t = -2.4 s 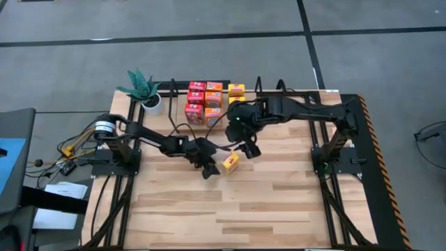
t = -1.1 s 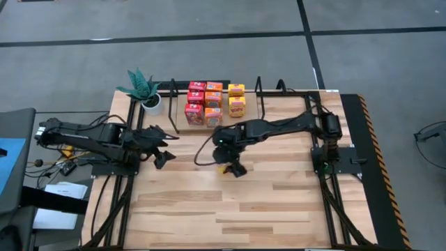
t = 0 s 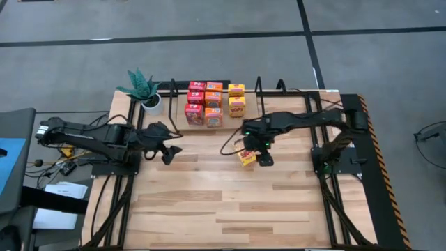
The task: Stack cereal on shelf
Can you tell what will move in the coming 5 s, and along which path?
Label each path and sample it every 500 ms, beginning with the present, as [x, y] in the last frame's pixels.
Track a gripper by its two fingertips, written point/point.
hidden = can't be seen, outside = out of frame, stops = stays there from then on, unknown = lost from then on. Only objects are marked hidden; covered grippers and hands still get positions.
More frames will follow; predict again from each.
yellow cereal box: [245, 153] [244, 152] [245, 162] [245, 163] [243, 162] [243, 162] [242, 160] [230, 147] [225, 142] stops
robot's left gripper: [174, 138]/[182, 148] [195, 136]/[203, 147] [214, 141]/[221, 152] [229, 144]/[235, 153] [228, 146]/[232, 151] [231, 147]/[233, 150] [234, 152]/[234, 153] [226, 155]/[226, 155] [224, 157]/[224, 157] [212, 151]/[212, 151] [206, 149]/[206, 149]
robot's right gripper: [256, 163]/[254, 152] [252, 158]/[252, 153] [253, 168]/[253, 166] [256, 177]/[256, 174] [258, 181]/[258, 178] [259, 180]/[259, 177] [260, 181]/[260, 178] [261, 183]/[261, 180] [254, 177]/[254, 174] [235, 154]/[235, 152] [229, 149]/[229, 148]

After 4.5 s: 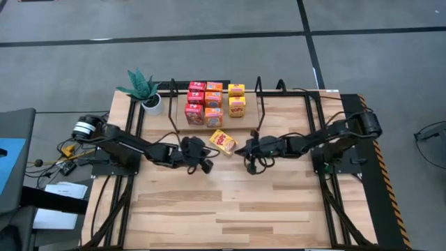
yellow cereal box: [224, 142] [223, 142] [224, 153] [227, 163] [215, 169] stops
robot's left gripper: [212, 151]/[212, 151] [206, 149]/[206, 149] [205, 149]/[205, 149] [202, 151]/[202, 151] [204, 148]/[204, 148] [205, 153]/[206, 153] [200, 154]/[204, 157] stops
robot's right gripper: [235, 154]/[235, 152] [229, 149]/[229, 148] [231, 164]/[232, 163] [237, 168]/[237, 168] [236, 168]/[236, 167] [235, 157]/[234, 149] [220, 171]/[213, 156] [219, 171]/[212, 156] [218, 172]/[212, 158] stops

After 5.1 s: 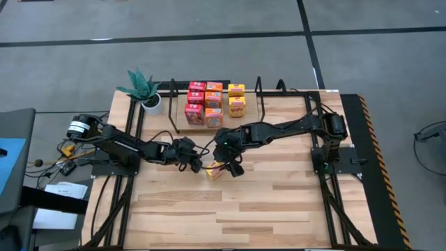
yellow cereal box: [215, 169] [224, 159] [231, 146] [234, 128] [236, 118] stops
robot's left gripper: [198, 152]/[202, 155] [199, 154]/[203, 157] [201, 153]/[205, 156] [201, 152]/[205, 155] [201, 150]/[205, 153] [201, 149]/[205, 153] [201, 149]/[205, 152] [201, 149]/[205, 152] [201, 149]/[205, 152] [203, 152]/[207, 155] [154, 101]/[157, 104]
robot's right gripper: [220, 170]/[215, 159] [221, 167]/[218, 160] [238, 133]/[238, 125] [239, 120]/[241, 112] [239, 117]/[240, 109] [240, 115]/[241, 108] [242, 116]/[243, 109] [242, 117]/[243, 109] [242, 118]/[244, 108] [252, 113]/[253, 103] [284, 96]/[289, 85]

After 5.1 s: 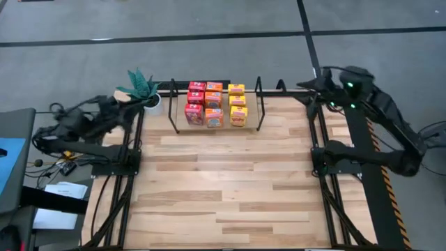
robot's left gripper: [143, 99]/[146, 102] [155, 120]/[157, 125] [169, 132]/[171, 136] stops
robot's right gripper: [290, 95]/[295, 84] [286, 115]/[289, 105] [286, 128]/[287, 119] [278, 136]/[279, 128] stops

